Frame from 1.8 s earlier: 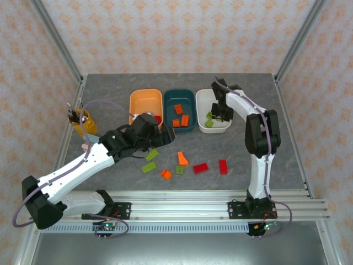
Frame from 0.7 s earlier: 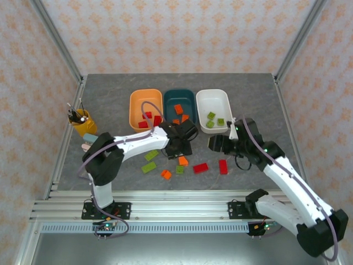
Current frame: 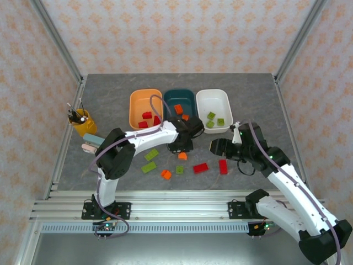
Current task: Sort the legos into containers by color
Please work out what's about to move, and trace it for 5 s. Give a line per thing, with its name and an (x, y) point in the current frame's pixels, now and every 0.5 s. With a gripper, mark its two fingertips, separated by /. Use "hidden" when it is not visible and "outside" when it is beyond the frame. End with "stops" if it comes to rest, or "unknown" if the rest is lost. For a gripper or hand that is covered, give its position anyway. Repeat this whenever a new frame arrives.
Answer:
orange sloped lego: (182, 153) (175, 107) (173, 111) (172, 115) stops
small green square lego: (180, 169) (180, 169) (180, 169) (180, 169) (180, 169) (180, 169) (180, 168) (181, 158) (193, 133) (208, 104) (208, 105)
robot's left gripper: (178, 150)/(183, 150) (170, 103)/(174, 102) (166, 109)/(169, 108) (164, 110)/(173, 108) (145, 112)/(158, 107) (124, 158)/(139, 152) (122, 162)/(136, 156) (124, 161)/(139, 156) (142, 146)/(156, 141) (151, 133)/(166, 129) (177, 145)/(193, 148)
robot's right gripper: (211, 146)/(222, 149) (206, 124)/(217, 128) (202, 113)/(213, 119) (203, 115)/(214, 120) (192, 139)/(206, 138) (176, 165)/(189, 163) (174, 168)/(186, 170) (177, 162)/(183, 163) (208, 107)/(213, 109) (205, 102)/(213, 104) (210, 98)/(222, 102)

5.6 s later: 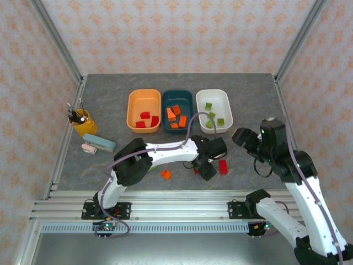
red rectangular lego: (200, 168) (181, 148) (162, 128) (145, 110) (140, 107) (139, 110) stops
robot's left gripper: (195, 162)/(207, 175) (198, 168)/(202, 172) (176, 128)/(182, 130) (143, 107)/(149, 107) (134, 106)/(140, 106) (131, 110)/(141, 111) (128, 96)/(144, 93) (111, 137)/(129, 129) (102, 151)/(118, 141) (107, 153)/(122, 143) (130, 141)/(144, 132)
robot's right gripper: (236, 135)/(249, 144) (240, 140)/(252, 150) (215, 134)/(228, 140) (177, 121)/(190, 124) (171, 117)/(183, 120) (171, 120)/(184, 122) (170, 148)/(184, 144) (167, 179)/(178, 168) (165, 181)/(173, 171) (165, 175)/(169, 170) (179, 113)/(185, 112)

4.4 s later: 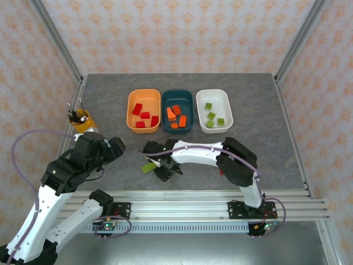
red rectangular lego: (223, 167) (223, 167) (223, 167) (223, 167) (223, 167) (223, 167) (222, 167) (220, 166) (218, 165) (214, 164) (212, 163)
robot's left gripper: (105, 153)/(121, 144) (126, 144)/(140, 135) (138, 137)/(152, 129) (140, 139)/(155, 131) (172, 145)/(188, 142) (208, 161)/(223, 161) (214, 167)/(226, 169) (214, 166)/(222, 167) (207, 163)/(220, 165) (209, 164)/(218, 165) (208, 164)/(214, 165)
robot's right gripper: (165, 177)/(169, 172) (178, 124)/(184, 122) (181, 107)/(187, 106) (174, 103)/(185, 102) (202, 113)/(215, 115) (236, 150)/(249, 154) (243, 159)/(255, 164) (242, 159)/(255, 164) (241, 159)/(253, 164) (240, 158)/(253, 163) (246, 155)/(259, 160)

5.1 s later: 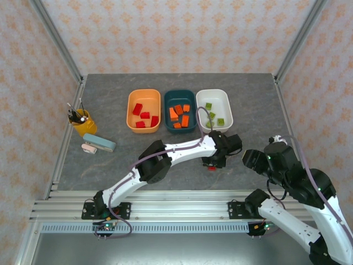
red rectangular lego: (212, 163) (199, 151) (151, 113) (150, 104) (152, 108) stops
robot's left gripper: (208, 164)/(214, 165) (196, 151)/(202, 151) (152, 113)/(158, 112) (148, 104)/(153, 103) (147, 108)/(156, 105) (128, 102)/(140, 96) (102, 158)/(113, 147) (101, 162)/(113, 152) (99, 165)/(112, 157) (100, 166)/(112, 157) (107, 169)/(119, 161)
robot's right gripper: (247, 154)/(260, 159) (231, 153)/(244, 157) (191, 138)/(202, 141) (175, 125)/(187, 128) (172, 123)/(185, 124) (155, 150)/(168, 143) (149, 166)/(162, 158) (141, 163)/(157, 164) (142, 162)/(153, 170) (146, 166)/(151, 170) (150, 161)/(155, 164)

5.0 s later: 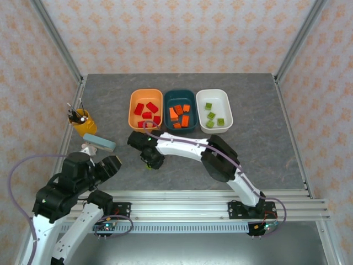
long green lego: (152, 164) (199, 124) (216, 110) (220, 108) stops
robot's left gripper: (107, 169)/(119, 161) (130, 157)/(141, 150) (156, 131)/(168, 124) (157, 127)/(169, 121) (126, 135)/(140, 127) (104, 157)/(119, 149) (100, 162)/(114, 154) (99, 163)/(114, 155) (99, 163)/(113, 155) (100, 163)/(114, 155) (104, 161)/(118, 153)
robot's right gripper: (150, 161)/(154, 164) (197, 121)/(201, 124) (219, 106)/(223, 107) (215, 104)/(224, 106) (186, 115)/(198, 116) (159, 149)/(171, 153) (148, 149)/(157, 156) (147, 152)/(153, 159) (151, 154)/(155, 160) (153, 155)/(156, 159) (157, 153)/(160, 156)

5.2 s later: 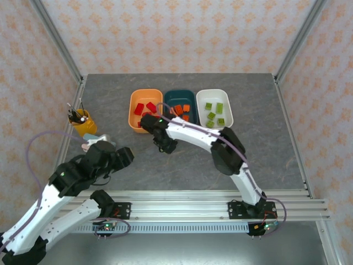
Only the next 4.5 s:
robot's left gripper: (116, 160)/(130, 153) (147, 138)/(162, 133) (163, 125)/(177, 120) (168, 116)/(183, 111) (168, 116)/(183, 112) (152, 115)/(170, 109) (115, 124)/(139, 118) (98, 134)/(119, 132) (104, 123)/(124, 121) (104, 125)/(124, 123)
robot's right gripper: (165, 146)/(169, 149) (204, 112)/(208, 114) (211, 101)/(213, 105) (208, 97)/(209, 101) (208, 93)/(210, 102) (216, 90)/(221, 101) (247, 118)/(267, 130) (249, 132)/(269, 139) (245, 123)/(263, 129) (239, 121)/(258, 127)

